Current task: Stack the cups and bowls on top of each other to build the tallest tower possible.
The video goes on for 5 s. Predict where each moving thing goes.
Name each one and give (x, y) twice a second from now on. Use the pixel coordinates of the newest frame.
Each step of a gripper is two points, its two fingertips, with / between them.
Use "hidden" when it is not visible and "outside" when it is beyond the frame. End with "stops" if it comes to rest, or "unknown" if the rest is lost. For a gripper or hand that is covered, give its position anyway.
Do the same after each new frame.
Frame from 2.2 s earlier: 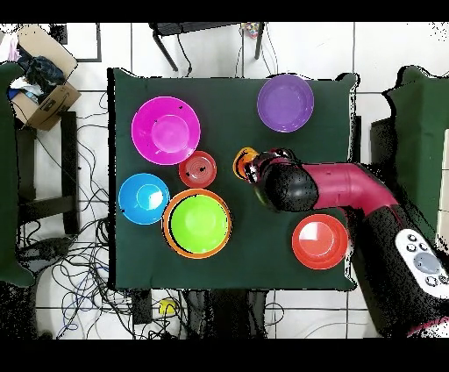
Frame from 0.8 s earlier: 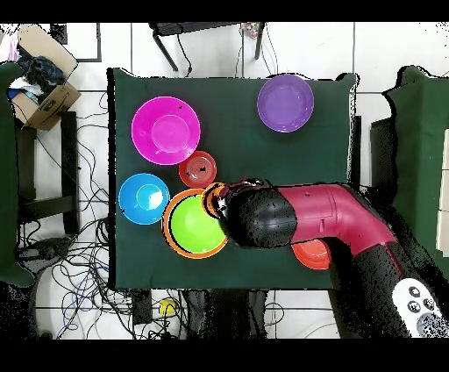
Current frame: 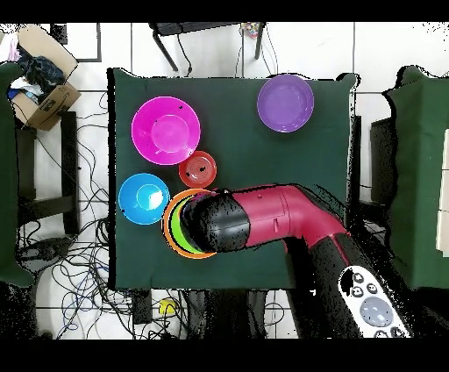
small orange cup: (199, 213) hidden hidden hidden hidden hidden hidden hidden hidden (196, 196) (200, 193)
lime green bowl: (199, 224) (199, 224) (201, 224) (204, 225) (206, 235) (203, 248) (199, 248) (197, 248) hidden (184, 206) (185, 205)
gripper: (209, 204)/(209, 204) (220, 216)/(220, 216) (224, 227)/(224, 227) (218, 238)/(218, 238) (210, 241)/(210, 241) (208, 240)/(208, 240) (206, 240)/(206, 240) (207, 237)/(207, 237) (203, 210)/(203, 210) (206, 187)/(206, 187) (214, 182)/(214, 182)

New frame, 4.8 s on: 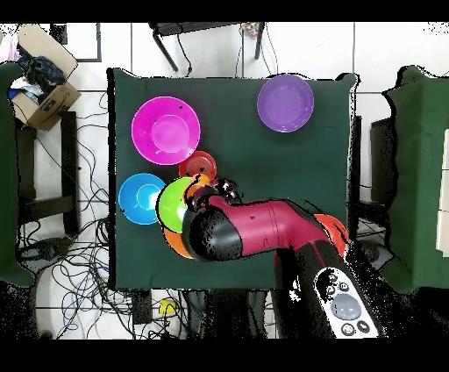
small orange cup: (199, 192) (202, 194) (201, 203) (199, 210) hidden hidden hidden hidden hidden hidden (189, 197)
lime green bowl: (184, 205) (186, 204) (186, 204) (186, 205) (194, 205) (197, 208) (203, 214) (202, 232) (203, 237) (202, 237) (188, 201)
gripper: (212, 183)/(212, 183) (214, 186)/(214, 186) (211, 196)/(211, 196) (208, 203)/(208, 203) (204, 216)/(204, 216) (205, 219)/(205, 219) (210, 224)/(210, 224) (213, 227)/(213, 227) (207, 227)/(207, 227) (205, 224)/(205, 224) (201, 178)/(201, 178)

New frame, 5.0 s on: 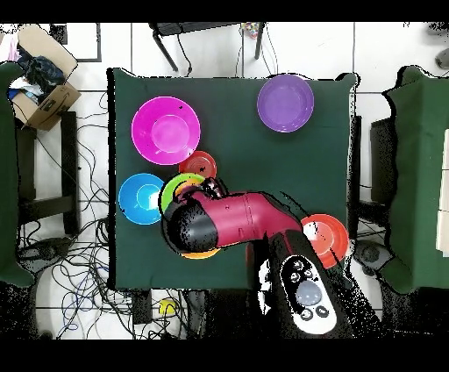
small orange cup: (189, 197) (193, 185) (195, 182) (195, 191) (194, 191) (192, 179) (189, 171) (181, 178) (172, 182) (173, 188) (182, 193)
lime green bowl: (188, 201) (186, 203) (182, 207) (178, 214) (178, 213) (178, 213) (177, 213) (177, 215) (177, 214) hidden (178, 211)
gripper: (201, 178)/(201, 178) (205, 170)/(205, 170) (207, 177)/(207, 177) (209, 185)/(209, 185) (209, 187)/(209, 187) (212, 169)/(212, 169) (208, 161)/(208, 161) (198, 167)/(198, 167) (184, 174)/(184, 174) (188, 179)/(188, 179) (194, 184)/(194, 184)

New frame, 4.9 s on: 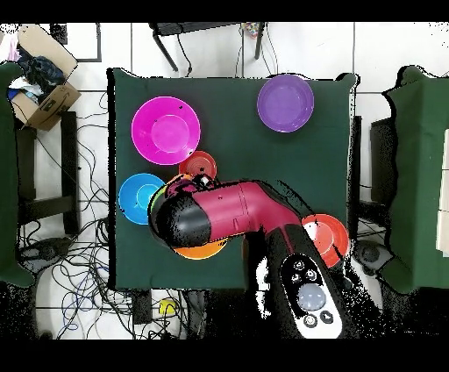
small orange cup: (182, 191) (182, 203) hidden (168, 206) (168, 209) (168, 213) stops
gripper: (194, 183)/(194, 183) (195, 192)/(195, 192) (195, 205)/(195, 205) (182, 213)/(189, 209) (178, 216)/(192, 208) (184, 205)/(200, 198) (216, 179)/(232, 173) (264, 163)/(280, 158) (296, 158)/(311, 154) (293, 156)/(308, 152) (282, 167)/(297, 161)

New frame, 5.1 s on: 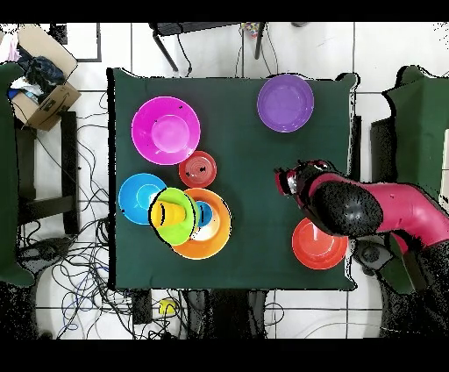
gripper: (283, 167)/(297, 162) (294, 179)/(308, 174) (297, 197)/(311, 191) (293, 210)/(306, 204) (286, 214)/(298, 207) (278, 216)/(290, 209) (276, 221)/(288, 214) (279, 225)/(290, 218) (285, 227)/(297, 221) (291, 230)/(303, 224) (292, 232)/(304, 226)

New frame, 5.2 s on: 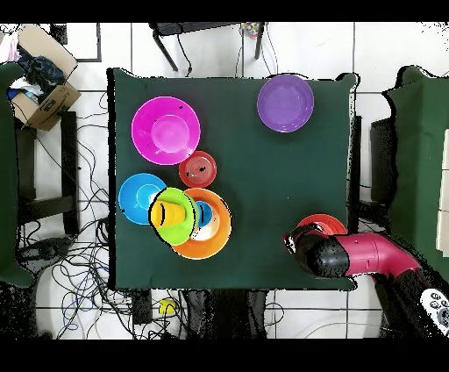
large red bowl: (320, 241) (320, 241) (320, 241) (320, 241) (324, 240) (328, 238) (330, 236) (333, 232) (337, 221) (329, 206) (306, 190)
gripper: (290, 232)/(302, 227) (289, 233)/(300, 228) (283, 238)/(295, 233) (283, 244)/(295, 240) (298, 252)/(310, 249) (301, 249)/(313, 246) (295, 239)/(306, 236) (306, 233)/(309, 232) (315, 221)/(315, 221) (303, 202)/(303, 202) (274, 190)/(274, 190)

